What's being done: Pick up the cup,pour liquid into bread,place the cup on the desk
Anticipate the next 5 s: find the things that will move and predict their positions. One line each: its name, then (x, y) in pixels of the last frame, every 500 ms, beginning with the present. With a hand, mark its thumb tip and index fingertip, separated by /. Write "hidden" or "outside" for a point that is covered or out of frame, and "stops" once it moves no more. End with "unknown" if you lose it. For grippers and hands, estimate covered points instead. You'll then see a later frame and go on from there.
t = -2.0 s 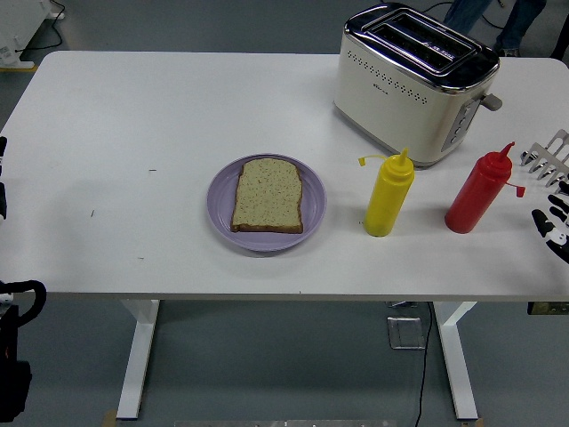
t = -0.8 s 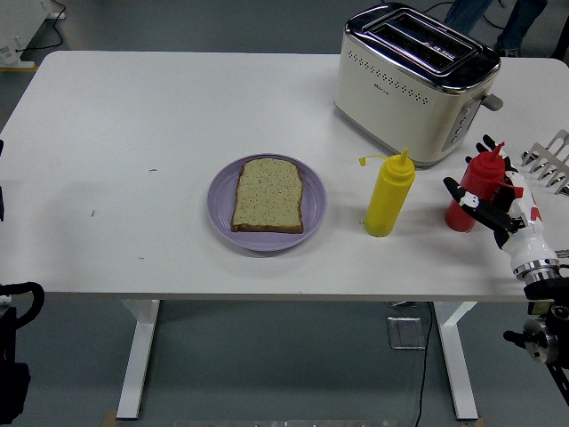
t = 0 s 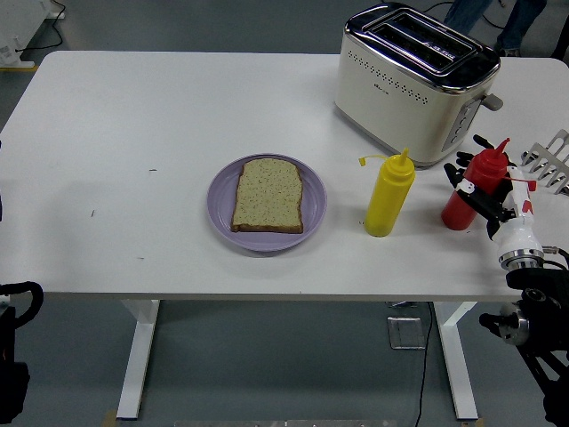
red squeeze bottle: (476, 188) (481, 189) (495, 181) (533, 112) (466, 52) (411, 64) (395, 60) (396, 52) (378, 76) (377, 58) (430, 2)
right robot hand: (447, 166)/(476, 138) (451, 165)/(466, 161) (471, 152)/(482, 154) (504, 85)/(513, 84) (426, 48)/(431, 32) (382, 82)/(375, 47) (370, 86)/(358, 41) (373, 80)/(359, 34) (364, 107)/(341, 66) (357, 90)/(339, 42) (387, 8)/(391, 0)

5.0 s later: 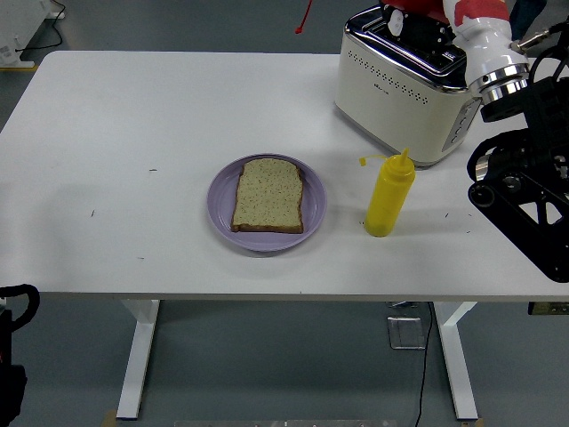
red squeeze bottle: (430, 2) (515, 41) (524, 92) (530, 128) (513, 162) (488, 180) (478, 186) (471, 187) (473, 188) (476, 190) (475, 192)
right robot hand: (387, 8)/(391, 0) (476, 12)/(484, 5) (501, 55)/(508, 56) (503, 99)/(511, 99) (483, 137)/(490, 137) (460, 156)/(466, 156) (452, 162)/(457, 162) (445, 163)/(451, 163) (446, 164)/(452, 164) (449, 168)/(454, 169) (446, 176)/(450, 174)

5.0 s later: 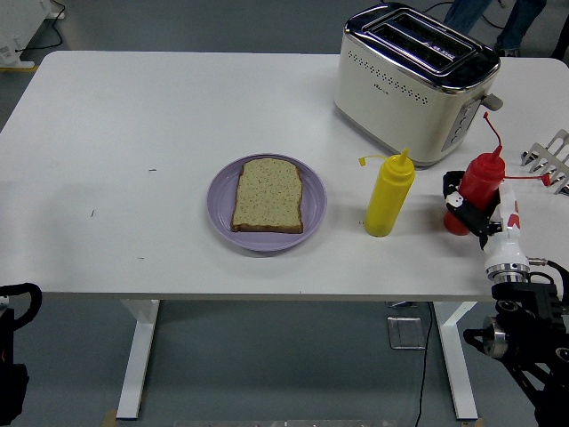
right robot hand: (446, 176)/(450, 174) (445, 185)/(459, 165) (445, 187)/(486, 152) (453, 187)/(496, 150) (469, 199)/(514, 158) (493, 211)/(539, 168) outside outside outside outside outside

